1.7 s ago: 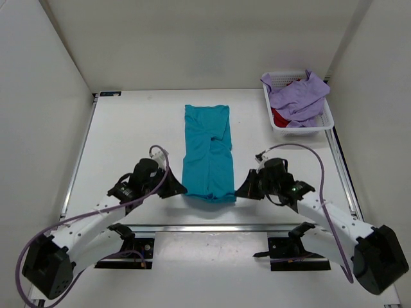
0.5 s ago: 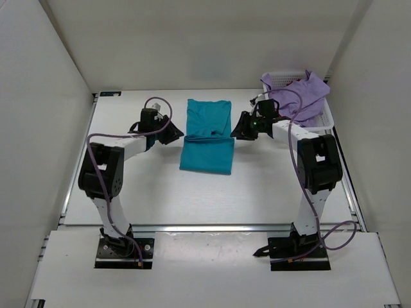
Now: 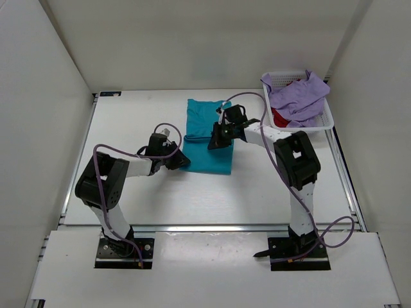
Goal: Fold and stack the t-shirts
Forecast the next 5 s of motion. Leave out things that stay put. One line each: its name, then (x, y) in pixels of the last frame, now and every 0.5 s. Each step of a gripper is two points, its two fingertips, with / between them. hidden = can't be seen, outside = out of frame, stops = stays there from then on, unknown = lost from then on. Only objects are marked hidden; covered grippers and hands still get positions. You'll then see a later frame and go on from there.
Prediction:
teal t-shirt: (207, 137) (207, 137) (207, 138) (207, 139) (207, 139) (207, 142) (209, 149) (210, 157) (213, 161) (217, 148) (218, 142)
robot's left gripper: (187, 162)/(190, 161) (186, 172)/(189, 170) (190, 142)/(193, 141) (181, 151)/(185, 148) (176, 171)/(184, 168) (181, 173)/(186, 171) (183, 175)/(183, 175) (178, 209)/(178, 209) (190, 147)/(190, 147) (181, 131)/(185, 128) (206, 127)/(210, 125)
robot's right gripper: (208, 148)/(210, 148) (211, 139)/(213, 139) (221, 150)/(222, 150) (226, 171)/(228, 171) (231, 178)/(238, 180) (227, 173)/(232, 174) (229, 177)/(230, 177) (229, 222)/(231, 222) (241, 151)/(243, 151) (235, 121)/(238, 122) (236, 132)/(238, 133)

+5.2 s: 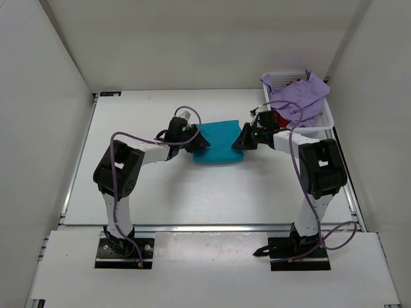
teal t-shirt: (218, 142) (213, 166) (213, 167) (213, 167) (207, 156) (201, 144) (171, 128) (143, 124) (114, 119) (110, 114) (108, 111)
robot's left gripper: (206, 146)/(209, 144) (194, 177)/(197, 175) (192, 149)/(195, 148) (181, 152)/(185, 149) (181, 170)/(191, 166) (208, 162)/(208, 162) (134, 126)/(134, 126) (117, 123)/(117, 123) (106, 132)/(106, 132) (100, 117)/(100, 115) (107, 134)/(103, 119)
robot's right gripper: (232, 146)/(234, 147) (232, 177)/(233, 178) (226, 150)/(227, 150) (229, 153)/(230, 154) (223, 142)/(231, 145) (235, 158)/(241, 161) (235, 161)/(241, 164) (230, 166)/(236, 169) (227, 171)/(233, 174) (225, 175)/(231, 178) (225, 171)/(232, 174)

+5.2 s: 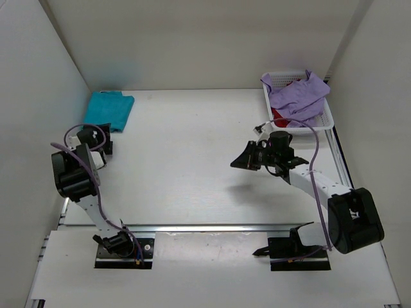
purple t-shirt: (299, 100) (299, 100) (298, 100) (297, 100) (296, 99) (269, 107) (240, 114) (221, 124) (229, 137) (237, 151) (237, 156)
robot's left gripper: (111, 140)/(110, 124) (193, 136)/(193, 136) (214, 182)/(214, 182) (212, 182)/(213, 182) (213, 183)/(213, 183) (210, 177)/(211, 177) (181, 160)/(182, 159) (162, 158)/(164, 156) (172, 173)/(176, 171) (198, 186)/(210, 185) (208, 180)/(209, 180)
robot's right gripper: (231, 164)/(232, 164) (288, 108)/(290, 109) (302, 110)/(308, 115) (301, 108)/(303, 110) (300, 105)/(301, 106) (305, 71)/(306, 72) (258, 10)/(259, 10) (257, 52)/(257, 51) (263, 85)/(266, 90) (245, 178)/(248, 178) (236, 206)/(244, 206)

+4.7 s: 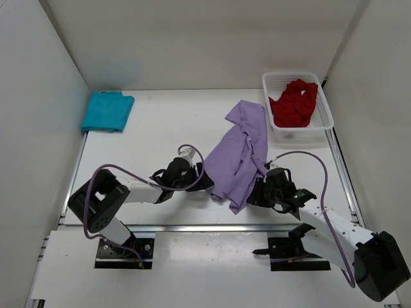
purple t-shirt: (240, 156) (236, 156) (230, 155) (224, 156) (224, 156) (224, 156) (224, 156) (209, 151) (210, 150) (212, 149) (197, 160)
robot's left gripper: (204, 184)/(213, 183) (207, 176)/(207, 176) (181, 159)/(181, 159) (167, 151)/(167, 151) (174, 154)/(174, 154) (174, 154)/(174, 154) (172, 154)/(172, 154) (162, 130)/(169, 125) (162, 179)/(172, 175) (167, 152)/(167, 152) (146, 136)/(146, 136)
robot's right gripper: (247, 200)/(252, 201) (234, 205)/(242, 205) (249, 202)/(251, 202) (253, 204)/(261, 206) (245, 210)/(252, 211) (246, 211)/(252, 211) (246, 207)/(248, 207) (287, 156)/(289, 157) (268, 160)/(270, 161) (266, 160)/(268, 160) (267, 157)/(269, 157)

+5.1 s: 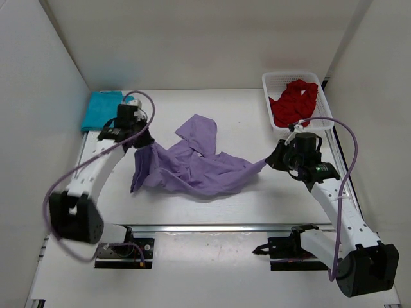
purple t-shirt: (191, 163) (195, 146) (189, 163) (192, 169) (191, 163) (191, 162) (191, 162) (192, 155) (193, 145) (198, 143) (208, 150)
robot's left gripper: (153, 141)/(153, 141) (165, 116)/(165, 116) (139, 134)/(139, 134) (145, 142)/(145, 142) (148, 125)/(156, 121) (132, 152)/(135, 149) (131, 171)/(136, 163) (133, 161)/(135, 158) (141, 147)/(141, 147) (107, 68)/(107, 68) (122, 92)/(122, 92)
robot's right gripper: (266, 160)/(268, 160) (263, 157)/(264, 157) (272, 163)/(273, 164) (263, 161)/(265, 161) (266, 160)/(268, 161) (261, 160)/(263, 160) (258, 161)/(259, 162) (255, 164)/(257, 164) (260, 159)/(261, 159) (287, 64)/(290, 64) (256, 68)/(259, 67)

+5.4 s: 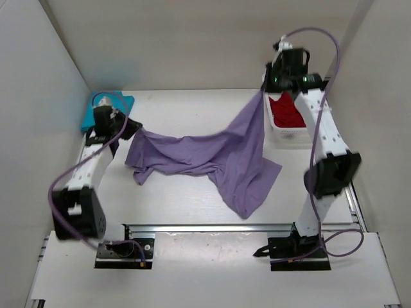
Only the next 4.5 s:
purple t-shirt: (217, 157) (204, 76) (198, 89) (196, 138) (198, 143) (199, 149) (198, 146) (196, 141) (196, 137) (196, 135)
robot's left gripper: (141, 124)/(141, 124) (110, 32)/(110, 32) (103, 71)/(103, 71) (129, 170)/(129, 170) (130, 171)/(130, 171) (130, 170)/(130, 170) (126, 172)/(126, 172) (124, 162)/(124, 162) (120, 155)/(120, 155) (119, 146)/(122, 142)
robot's right gripper: (262, 88)/(264, 88) outside (290, 53)/(292, 53) (274, 173)/(276, 174) (271, 191)/(273, 192) (272, 206)/(274, 207) (277, 170)/(279, 171) (257, 131)/(259, 132) (255, 122)/(256, 123) (249, 116)/(254, 118)

